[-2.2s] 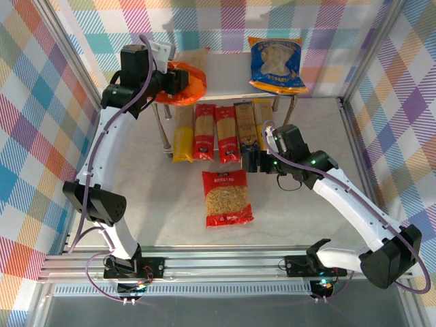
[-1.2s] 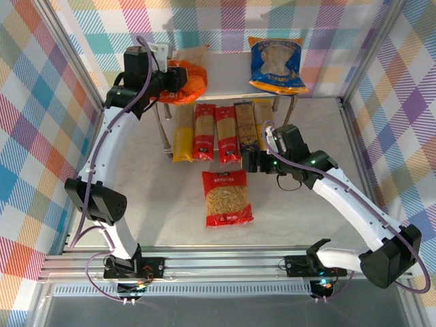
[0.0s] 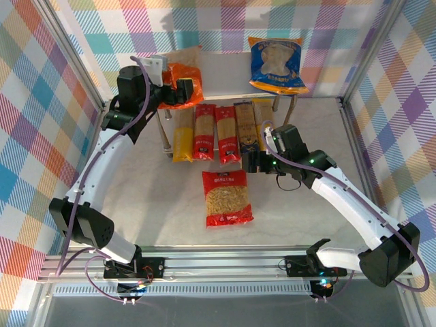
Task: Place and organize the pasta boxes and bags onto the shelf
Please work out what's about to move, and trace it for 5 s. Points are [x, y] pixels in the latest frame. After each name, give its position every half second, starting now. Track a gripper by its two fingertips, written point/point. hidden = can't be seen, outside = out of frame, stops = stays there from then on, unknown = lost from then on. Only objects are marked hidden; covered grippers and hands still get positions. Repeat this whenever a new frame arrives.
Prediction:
red short-pasta bag: [227, 198] [227, 198] [227, 198] [227, 198] [227, 198] [227, 198] [227, 197] [226, 196] [231, 200] [239, 198] [234, 148]
robot's left gripper: [164, 77]/[189, 81] [157, 65]/[184, 70] [134, 129]/[155, 134] [166, 195]/[184, 197] [174, 197]/[192, 198] [175, 196]/[193, 196] [175, 196]/[193, 196] [174, 196]/[193, 196] [175, 196]/[193, 197] [178, 196]/[195, 196] [180, 196]/[197, 196]
robot's right gripper: [244, 163]/[261, 162] [244, 163]/[262, 162] [239, 169]/[257, 168] [227, 197]/[247, 194] [220, 198]/[243, 195] [215, 197]/[238, 194] [218, 198]/[233, 196] [224, 198]/[227, 198] [230, 201]/[231, 200] [238, 195]/[238, 195] [236, 147]/[237, 147]

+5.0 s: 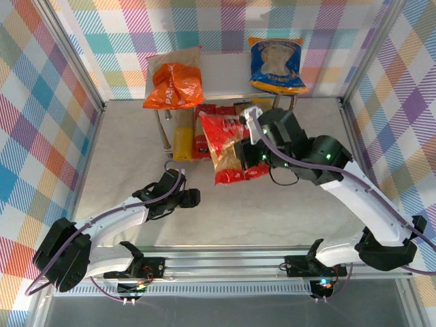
red short-pasta bag: [234, 148] [212, 100] [223, 60] [230, 51] [228, 56] [225, 61] [225, 63] [225, 65] [225, 66] stops
robot's left gripper: [180, 196]/[197, 196] [180, 194]/[197, 194] [178, 195]/[194, 195] [176, 193]/[193, 193] [176, 193]/[193, 193] [176, 193]/[194, 193] [176, 193]/[194, 193] [176, 192]/[193, 192] [173, 187]/[191, 187] [168, 175]/[187, 176] [164, 164]/[182, 166]
robot's right gripper: [236, 146]/[236, 146] [217, 93]/[217, 93] [228, 55]/[229, 55] [233, 44]/[234, 44] [229, 50]/[230, 49] [225, 55]/[230, 53] [217, 56]/[236, 48] [233, 43]/[242, 40] [242, 61]/[243, 60] [244, 75]/[244, 75] [238, 79]/[251, 74]

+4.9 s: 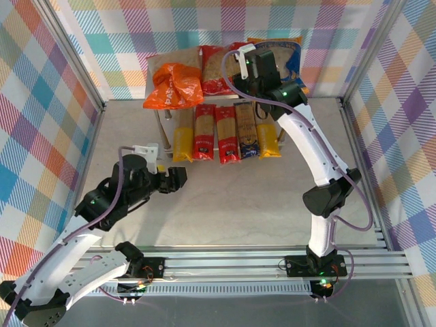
robot's left gripper: [165, 168]/[185, 170] [144, 146]/[160, 148] [139, 105]/[155, 107] [129, 121]/[143, 117] [139, 117]/[147, 112] [141, 106]/[146, 102] [145, 106]/[148, 104] [147, 104]/[148, 104] [147, 106]/[148, 106] [147, 110]/[147, 109] [146, 111]/[147, 111]
robot's right gripper: [240, 78]/[249, 75] [240, 72]/[244, 70] [210, 86]/[214, 84] [204, 83]/[208, 82] [200, 86]/[205, 85] [200, 87]/[204, 86] [200, 87]/[204, 86] [198, 84]/[202, 83] [188, 78]/[188, 77] stops

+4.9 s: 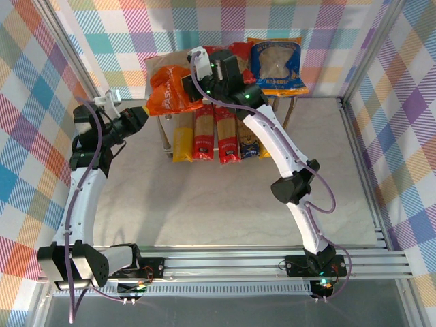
robot's left gripper: [146, 110]/[147, 110] [145, 114]/[146, 113] [136, 86]/[139, 84] [144, 77]/[145, 76] [149, 69]/[150, 69] [153, 65]/[154, 64] [128, 74]/[132, 72] [131, 146]/[151, 138] [128, 170]/[148, 161] [134, 166]/[156, 162] [142, 162]/[165, 161]
robot's right gripper: [185, 80]/[185, 80] [185, 79]/[187, 78] [183, 79]/[189, 76] [186, 70]/[193, 66] [218, 61]/[226, 56] [232, 85]/[241, 80] [257, 95]/[272, 90] [284, 146]/[310, 143] [287, 153]/[316, 154] [290, 157]/[316, 161] [290, 159]/[314, 166]

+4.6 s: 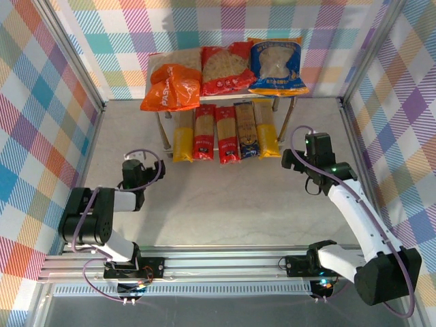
red short-pasta bag: [227, 68] [227, 68] [227, 68] [227, 68] [227, 68] [227, 68] [225, 65] [223, 63] stops
blue and orange pasta bag: [277, 66] [277, 66] [277, 66] [277, 66] [277, 66] [277, 66] [275, 62] [273, 59] [270, 55] stops
red spaghetti pack: [228, 135] [228, 135] [228, 135] [228, 135] [228, 135] [227, 134] [226, 132] [226, 129] stops
dark blue spaghetti pack: [247, 129] [247, 129] [247, 129] [247, 129] [247, 129] [247, 129] [245, 126] [244, 123] [242, 120] stops
yellow spaghetti pack: [266, 128] [266, 128] [266, 128] [266, 128] [266, 128] [266, 127] [264, 123] [262, 118] [260, 114] stops
robot's right gripper: [289, 157]/[315, 161] [293, 159]/[317, 167] [302, 162]/[325, 171] [298, 159]/[321, 164] [293, 154]/[316, 157] [289, 151]/[312, 153] [281, 149]/[302, 148] [282, 149]/[302, 148] [282, 153]/[302, 154] [291, 159]/[314, 160] [287, 161]/[309, 161]

